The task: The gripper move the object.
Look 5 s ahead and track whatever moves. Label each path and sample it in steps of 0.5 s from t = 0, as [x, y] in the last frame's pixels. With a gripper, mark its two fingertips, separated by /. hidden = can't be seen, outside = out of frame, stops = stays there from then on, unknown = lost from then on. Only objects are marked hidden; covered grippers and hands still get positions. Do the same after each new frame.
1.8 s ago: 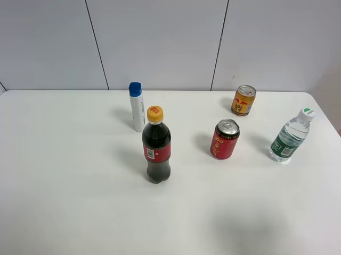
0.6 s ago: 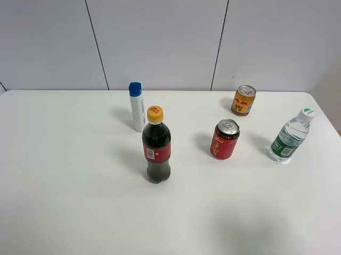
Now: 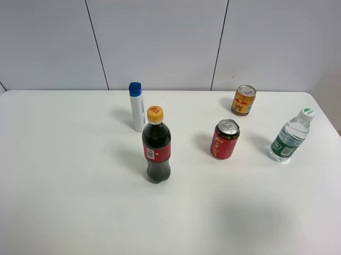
black robot gripper: outside [339, 164]/[337, 154] [330, 161]/[333, 146] [317, 157]/[322, 138] [305, 154]/[308, 135] [297, 152]/[299, 134] [289, 161]/[292, 147] [284, 166]/[288, 153] [286, 168]/[288, 154] [287, 172]/[291, 159] [294, 162]/[294, 146]

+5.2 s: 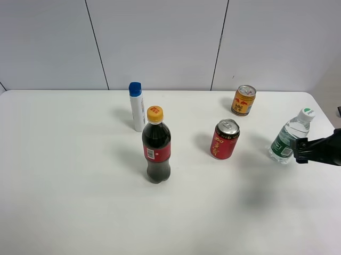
clear water bottle with green label: [290, 137] [290, 137] [290, 137] [290, 137] [290, 137] [290, 137] [298, 130] [309, 120] [321, 110] [325, 93] [323, 71]
black robot gripper: [297, 159]/[295, 141] [291, 159]/[290, 142] [279, 159]/[278, 142] [277, 156]/[272, 138] [274, 155]/[270, 137] [272, 154]/[271, 136] [279, 147]/[280, 129] [290, 135]/[293, 118] [302, 124]/[306, 107] [304, 108]/[308, 90] [300, 88]/[304, 69]

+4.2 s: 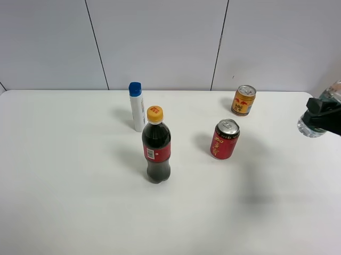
clear water bottle with green label: [326, 106] [324, 84] [322, 62] [320, 40] [265, 37] [222, 40] [192, 52] [180, 68] [178, 78] [177, 87] [177, 90]
black robot gripper: [306, 120]/[311, 102] [303, 100]/[307, 82] [299, 80]/[303, 61] [295, 60]/[299, 41] [243, 56]/[246, 42] [202, 56]/[208, 44] [174, 68]/[181, 55] [163, 85]/[170, 73] [162, 95]/[168, 83] [161, 102]/[167, 91] [160, 105]/[165, 94]

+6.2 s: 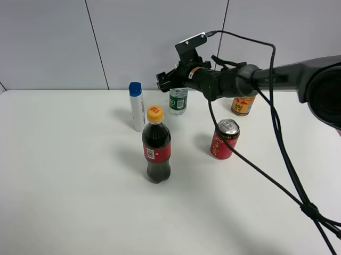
black robot gripper: [161, 88]/[159, 76] [174, 73]/[169, 58] [194, 67]/[199, 38] [281, 60]/[282, 45] [333, 56]/[331, 48] outside outside outside outside outside outside

